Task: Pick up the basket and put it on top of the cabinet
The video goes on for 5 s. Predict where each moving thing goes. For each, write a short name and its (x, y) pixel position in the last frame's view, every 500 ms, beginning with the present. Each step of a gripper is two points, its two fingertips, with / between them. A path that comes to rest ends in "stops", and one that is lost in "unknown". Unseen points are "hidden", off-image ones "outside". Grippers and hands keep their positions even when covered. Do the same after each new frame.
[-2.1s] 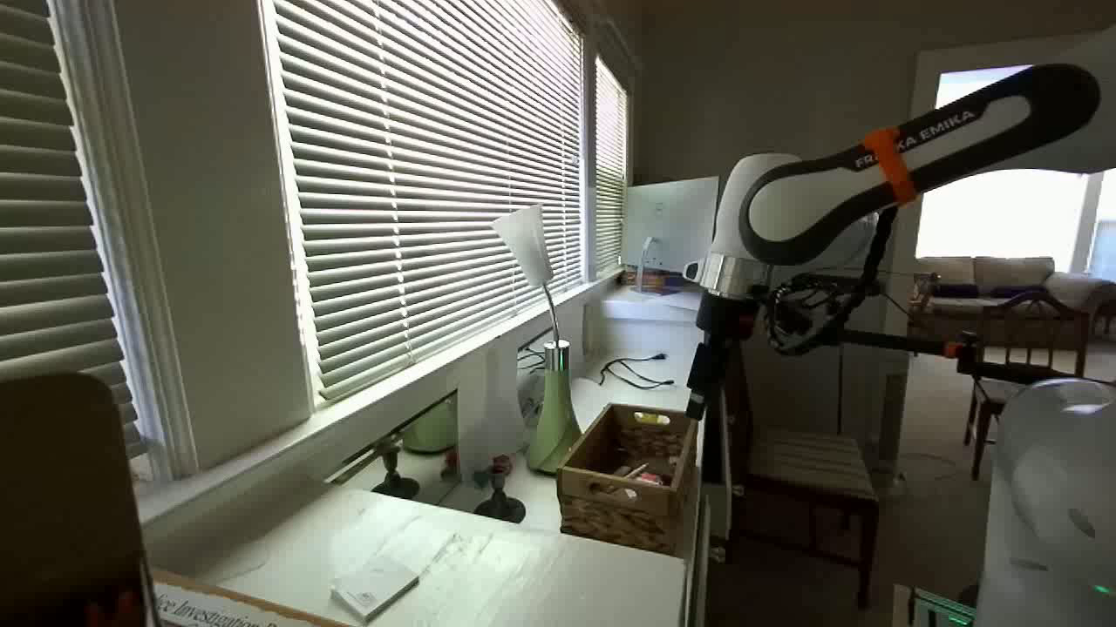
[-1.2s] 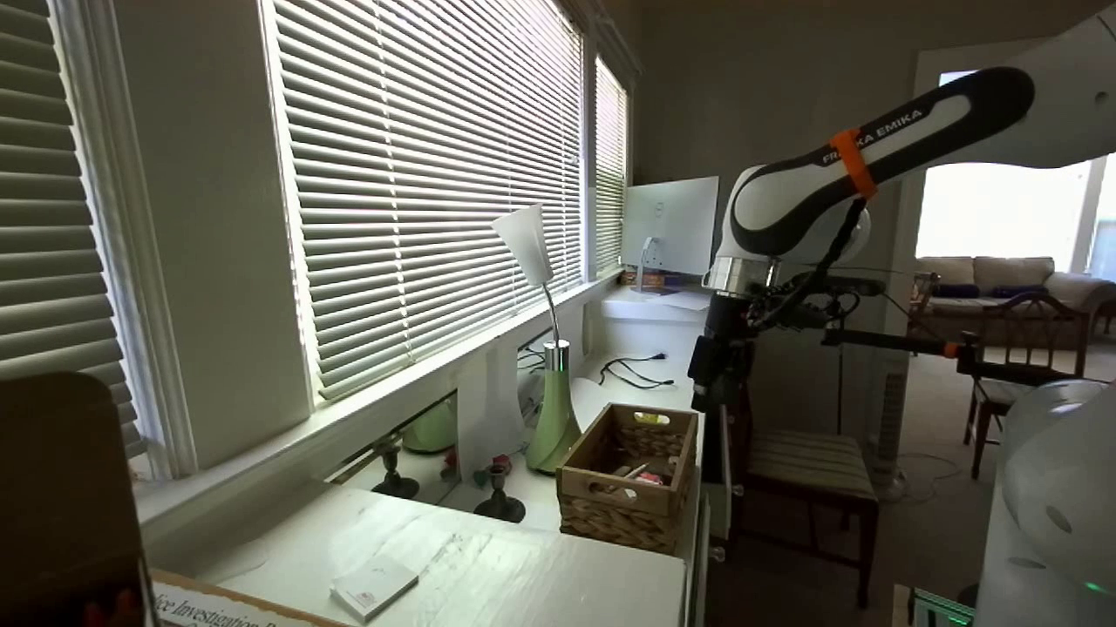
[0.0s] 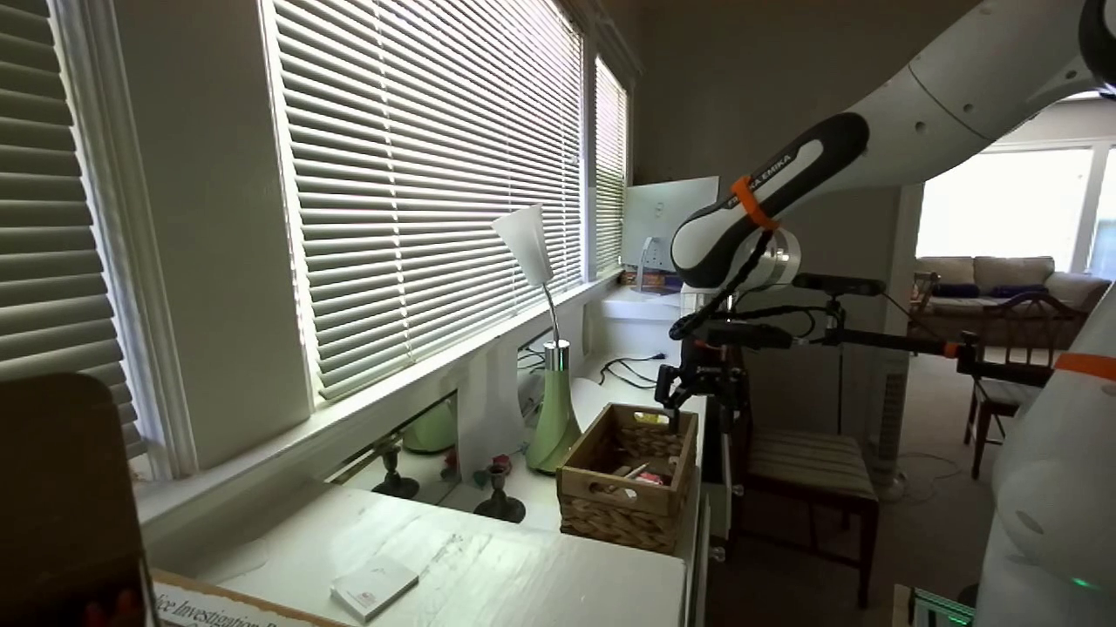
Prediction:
woven wooden basket: (630, 481) (630, 481) (630, 481) (630, 481) (630, 481) (630, 481) (630, 481) (634, 483) (656, 483) (690, 469) (692, 439)
gripper: (726, 434)/(677, 434) (730, 446)/(677, 440) (714, 448)/(663, 440) (700, 460)/(654, 451) (696, 469)/(650, 462) (700, 473)/(653, 462) (693, 478)/(671, 471) (693, 479)/(686, 477) (713, 478)/(705, 477) (749, 446)/(741, 447) (745, 399)/(738, 401)

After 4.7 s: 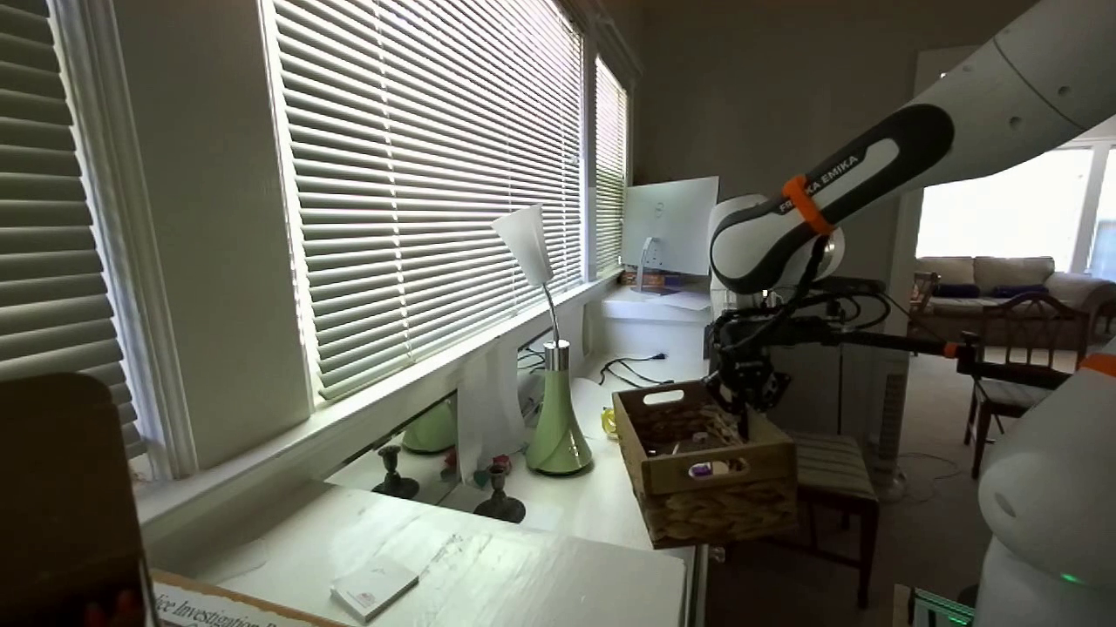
woven wooden basket: (703, 463) (687, 427) (672, 390) (626, 378) (580, 377) (547, 394) (520, 405) (502, 409) (477, 417) (439, 433) (410, 454)
gripper: (753, 434)/(746, 435) (737, 380)/(730, 382) (716, 345)/(710, 348) (680, 328)/(676, 330) (625, 334)/(621, 335) (587, 355)/(582, 357) (583, 357)/(578, 358) (572, 362)/(567, 364) (543, 357)/(539, 359) (515, 368)/(510, 370) (486, 380)/(480, 383)

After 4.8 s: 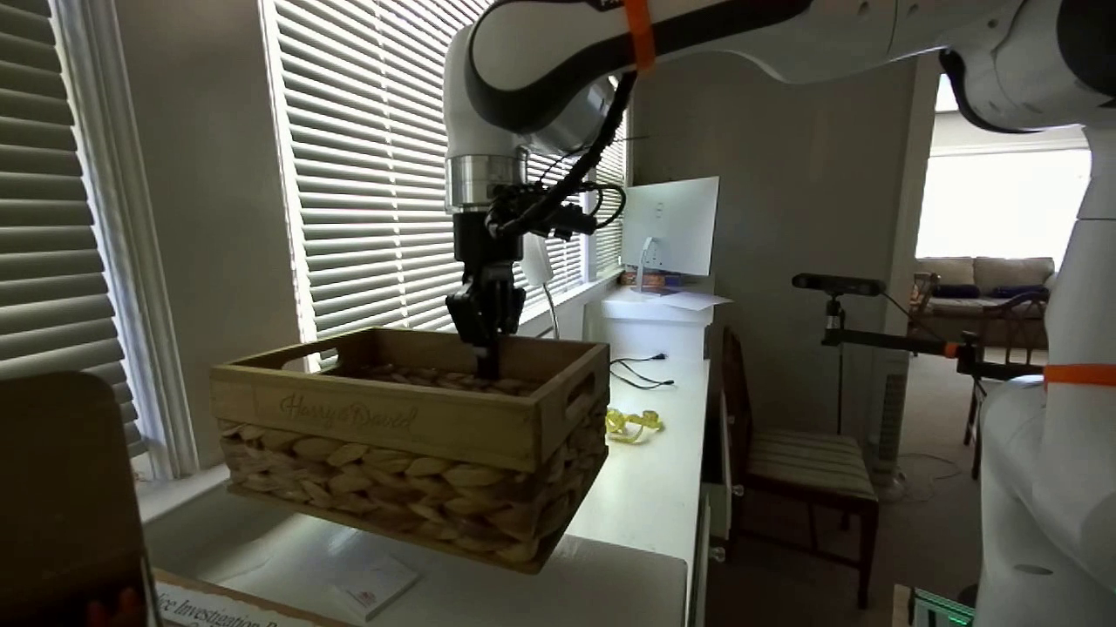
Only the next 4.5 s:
woven wooden basket: (417, 442) (400, 470) (384, 498) (396, 504) (377, 517) (370, 520) stops
gripper: (497, 374)/(491, 377) (476, 397)/(470, 400) (477, 411)/(470, 415) (486, 413)/(480, 417) (473, 424)/(467, 429) (463, 429)/(457, 434) (461, 428)/(448, 439) (469, 399)/(431, 424) (532, 362)/(488, 379) (600, 369)/(553, 382)

